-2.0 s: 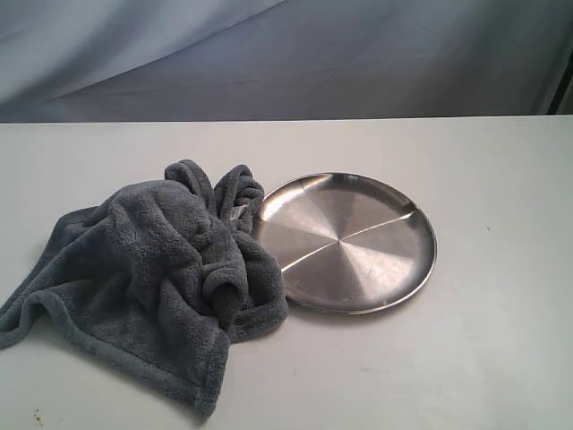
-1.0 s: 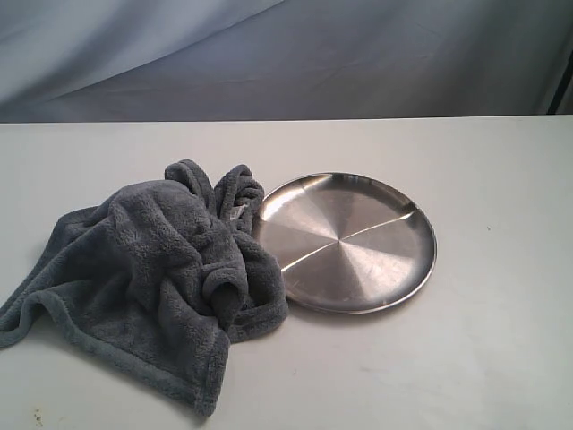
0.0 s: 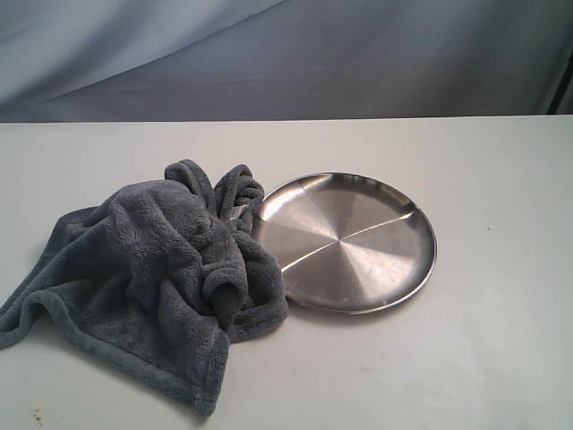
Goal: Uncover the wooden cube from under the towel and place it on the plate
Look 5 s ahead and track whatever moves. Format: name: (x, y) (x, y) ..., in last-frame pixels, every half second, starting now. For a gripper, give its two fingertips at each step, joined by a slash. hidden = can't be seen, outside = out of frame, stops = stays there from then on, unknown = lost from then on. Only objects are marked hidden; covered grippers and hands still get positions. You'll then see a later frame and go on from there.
grey towel: (150, 276) (150, 276) (150, 276) (150, 276) (150, 276) (150, 276) (150, 276) (150, 275) (149, 268) (149, 261) (149, 257)
black robot gripper: outside outside (163, 228)/(157, 220) (124, 228)/(117, 221) (59, 229)/(52, 223) (30, 242)/(21, 236) (146, 307)/(124, 296) (218, 342)/(197, 332) (209, 299)/(196, 291) (181, 258)/(169, 253) (122, 224)/(104, 218)

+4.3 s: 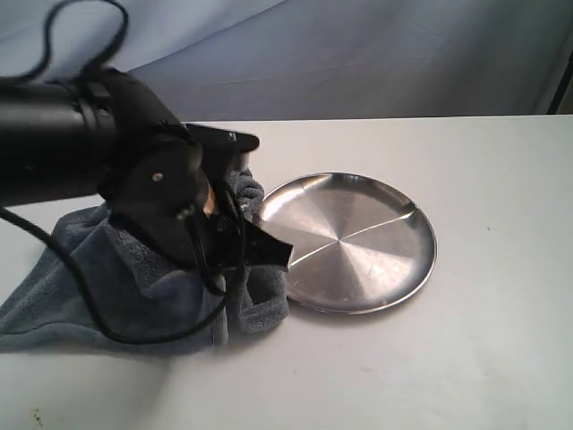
grey towel: (149, 263) (149, 259) (150, 254) (150, 249) (150, 249) (150, 249) (150, 249) (150, 247) (145, 225) (127, 198) (101, 211)
black robot gripper: (204, 272)/(195, 267) (146, 238)/(130, 232) (87, 203)/(65, 196) (29, 168)/(0, 161) (124, 198)/(90, 173) (195, 290)/(189, 236) (218, 348)/(213, 287) (227, 326)/(226, 312) (208, 234)/(206, 222) (150, 148)/(149, 137) (72, 186)/(68, 178)

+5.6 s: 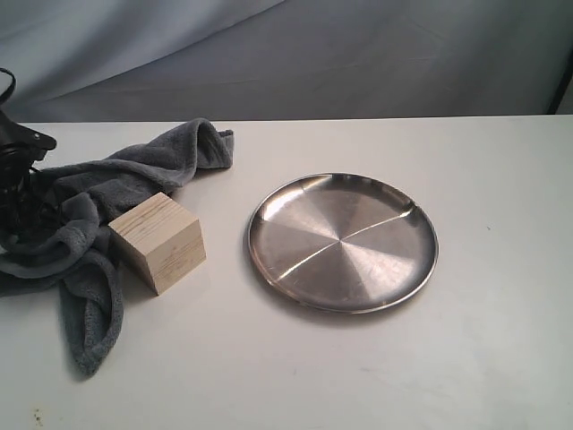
black robot gripper: (49, 235)/(40, 229) (38, 212)/(7, 204) (50, 157)/(16, 148) (143, 174)/(88, 162) (170, 198)/(113, 181) (174, 229)/(117, 196) (182, 223)/(121, 193) (190, 218)/(125, 190) (191, 251)/(127, 214) (188, 264)/(129, 221) (183, 262)/(131, 220)

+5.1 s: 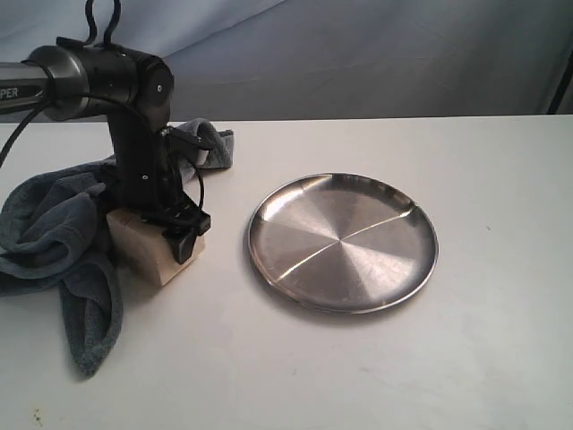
wooden cube: (156, 236) (233, 192) (315, 197) (305, 234) stops
black robot gripper: (182, 262)/(131, 219) (262, 213)/(207, 174) (341, 221)/(288, 178) (326, 260)/(281, 215) (324, 261)/(278, 215) (327, 247)/(275, 201) (289, 190)/(238, 144) (240, 123)/(193, 78) outside outside outside

